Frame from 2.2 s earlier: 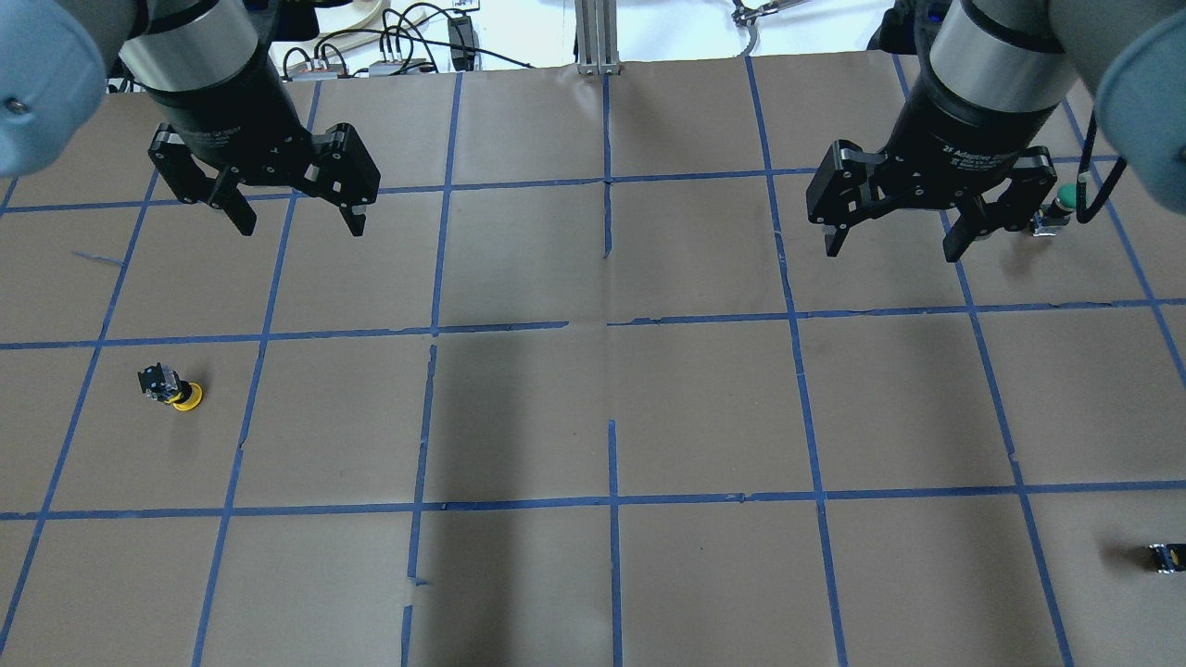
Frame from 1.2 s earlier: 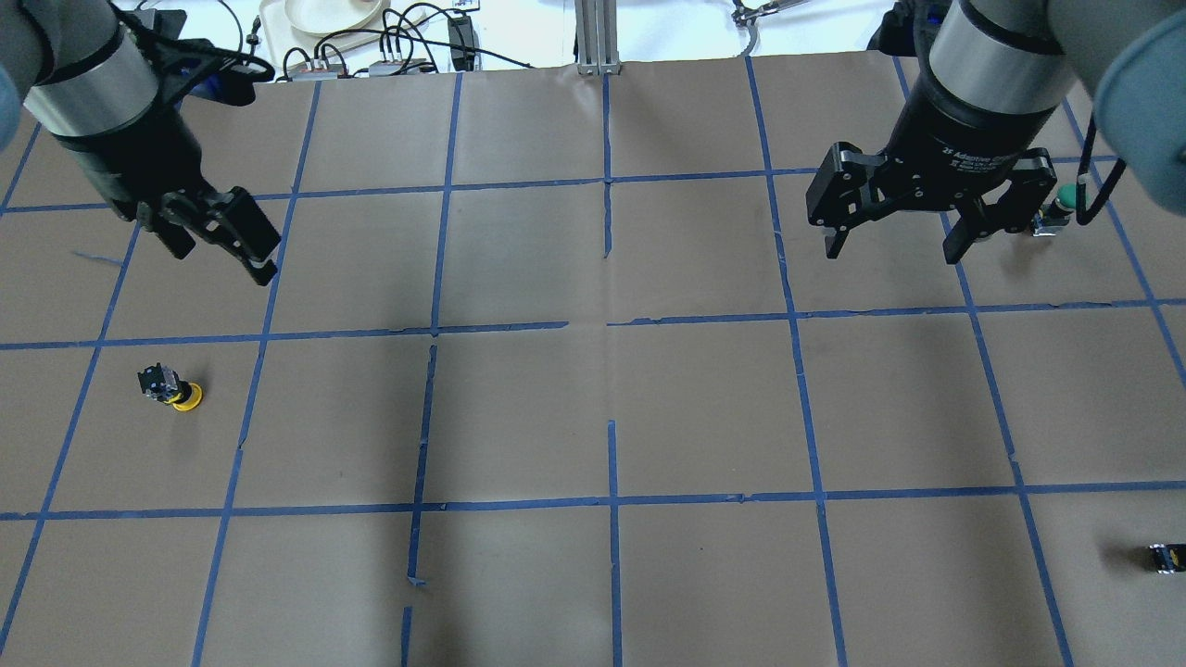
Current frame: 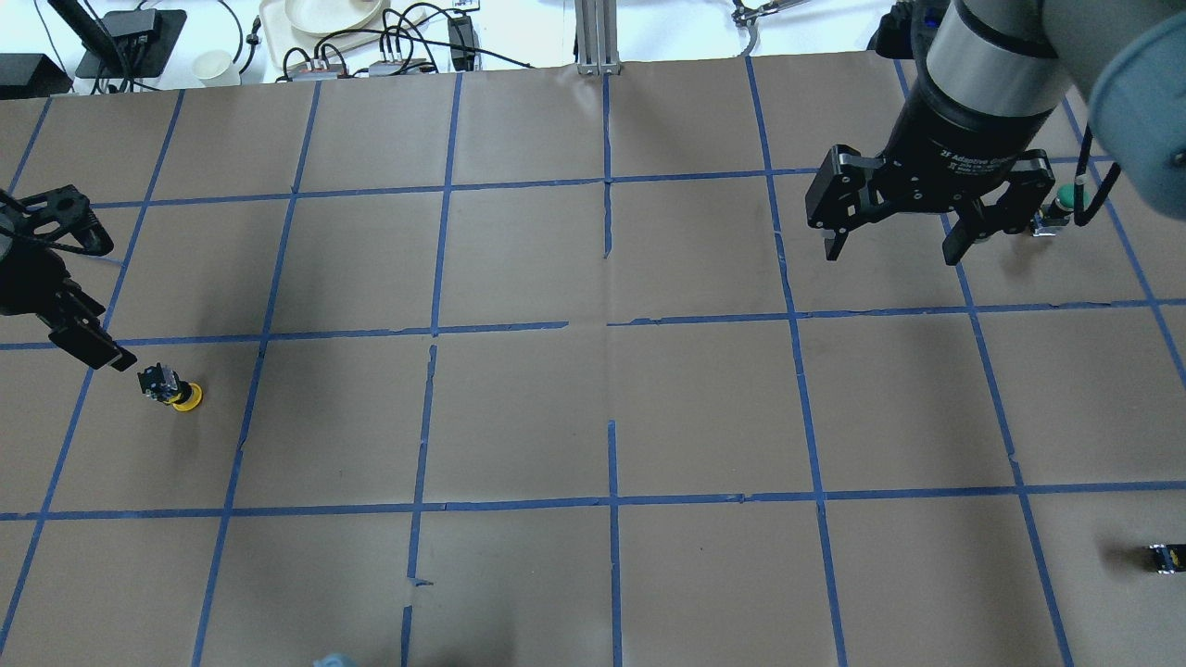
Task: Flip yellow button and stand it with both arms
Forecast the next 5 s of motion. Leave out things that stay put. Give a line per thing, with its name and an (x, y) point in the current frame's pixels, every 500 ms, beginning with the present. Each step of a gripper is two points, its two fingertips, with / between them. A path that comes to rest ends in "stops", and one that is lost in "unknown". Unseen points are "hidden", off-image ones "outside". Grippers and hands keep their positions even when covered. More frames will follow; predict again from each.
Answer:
yellow push button: (170, 387) (170, 387) (170, 387) (170, 387) (170, 387) (173, 381) (210, 366) (333, 338) (502, 270) (607, 207) (641, 173)
robot's left gripper: (100, 317)/(131, 363) (123, 337)/(149, 383) (137, 344)/(158, 393) (150, 348)/(165, 399) (156, 354)/(169, 402) (162, 364)/(170, 391) (190, 344)/(197, 368) (314, 324)/(326, 340) (478, 264)/(493, 257) (602, 203)/(614, 174) (619, 171)/(628, 135)
robot's right gripper: (835, 250)/(943, 255) (837, 256)/(945, 261) (839, 271)/(948, 277) (833, 269)/(942, 276) (831, 261)/(940, 269) (835, 258)/(945, 266) (833, 259)/(944, 267) (839, 253)/(952, 268) (793, 185)/(875, 262) (721, 105)/(770, 217) (728, 49)/(755, 175)

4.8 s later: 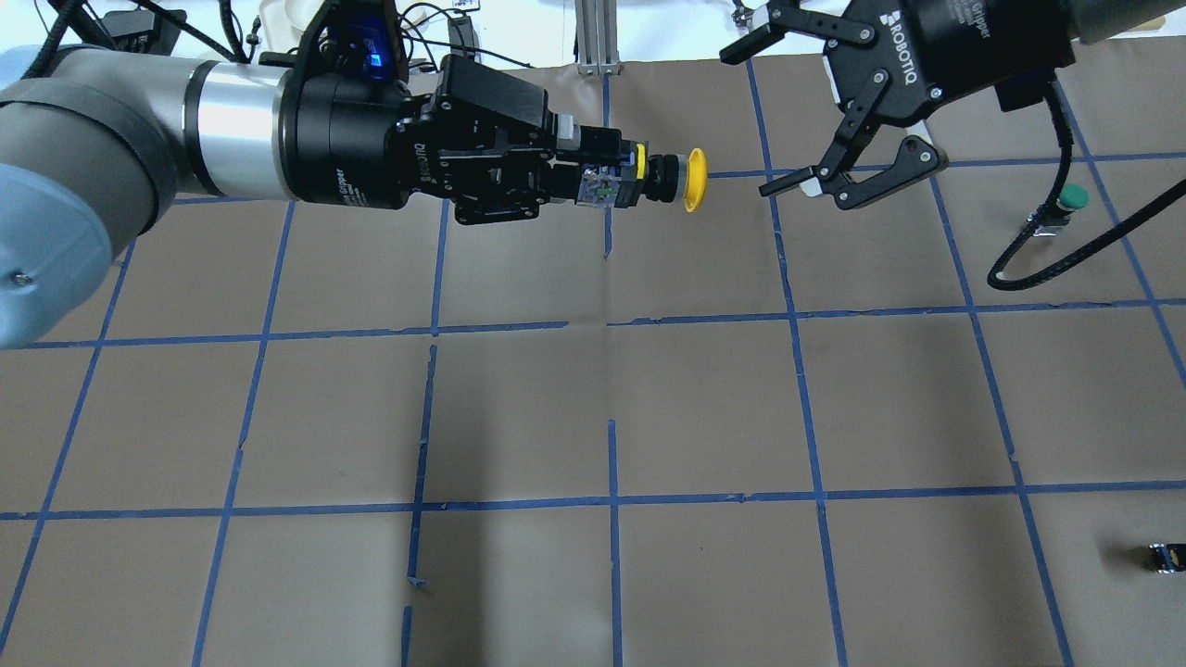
yellow push button: (639, 178) (643, 165) (643, 163) (643, 163) (643, 163) (655, 163) (673, 162) (692, 161) (771, 202) (872, 258) (965, 307)
robot's left gripper: (616, 181)/(626, 148) (620, 170)/(628, 135) (620, 172)/(628, 136) (620, 170)/(628, 134) (621, 170)/(629, 135) (621, 170)/(630, 135) (614, 181)/(626, 124) (582, 216)/(605, 133) (447, 277)/(510, 251) (284, 225)/(375, 230) (289, 223)/(382, 217)
robot's right gripper: (726, 64)/(761, 187) (720, 33)/(738, 160) (710, 74)/(728, 197) (696, 95)/(710, 217) (671, 100)/(683, 220) (663, 130)/(670, 206) (661, 145)/(666, 197) (680, 145)/(684, 195) (823, 184)/(836, 228) (917, 273)/(945, 303) (957, 281)/(986, 304)

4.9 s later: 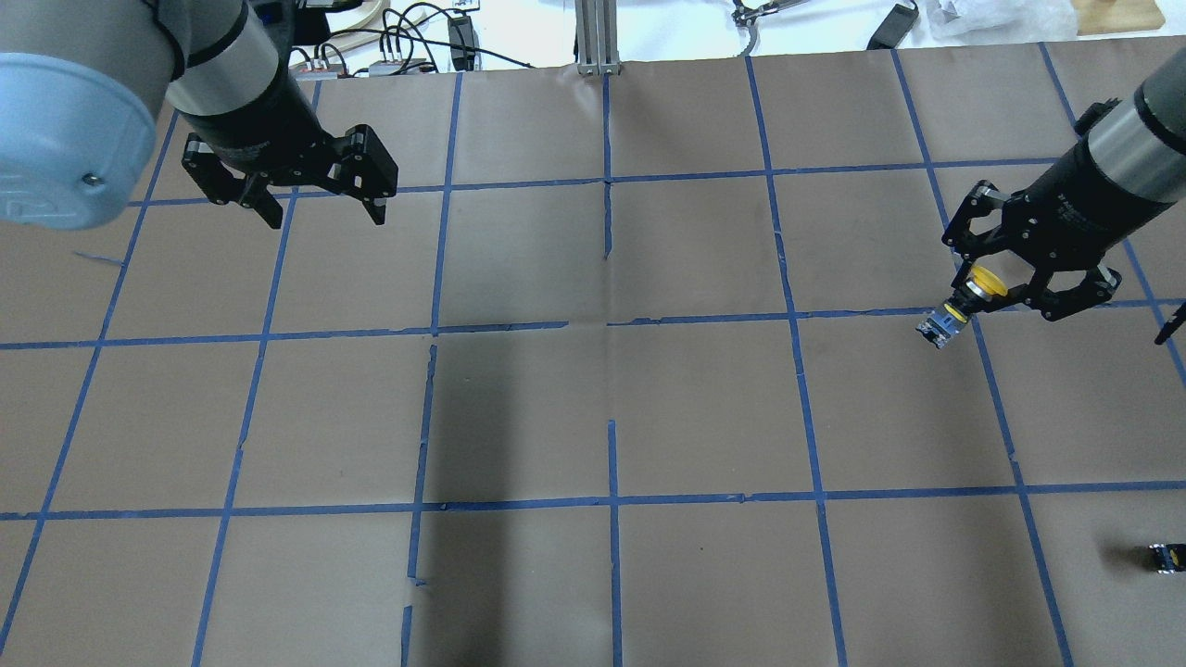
yellow push button: (962, 308) (997, 302) (1072, 320) (1101, 332) hidden hidden hidden hidden (1116, 354) stops
robot's left gripper: (284, 219)/(378, 215) (304, 224)/(396, 214) (275, 220)/(370, 213) (281, 222)/(375, 215) (288, 224)/(381, 216) (294, 216)/(385, 208) (302, 211)/(391, 204) (301, 216)/(391, 211) (304, 216)/(393, 210) stops
robot's right gripper: (954, 282)/(984, 305) (992, 282)/(1021, 302) (1071, 300)/(1100, 320) (1103, 311)/(1129, 331) (1109, 327)/(1131, 348) (1126, 329)/(1149, 351) (1113, 306)/(1167, 356) (1103, 275)/(1174, 321) (1063, 232)/(1150, 271) (942, 219)/(1038, 254) (865, 252)/(968, 261)

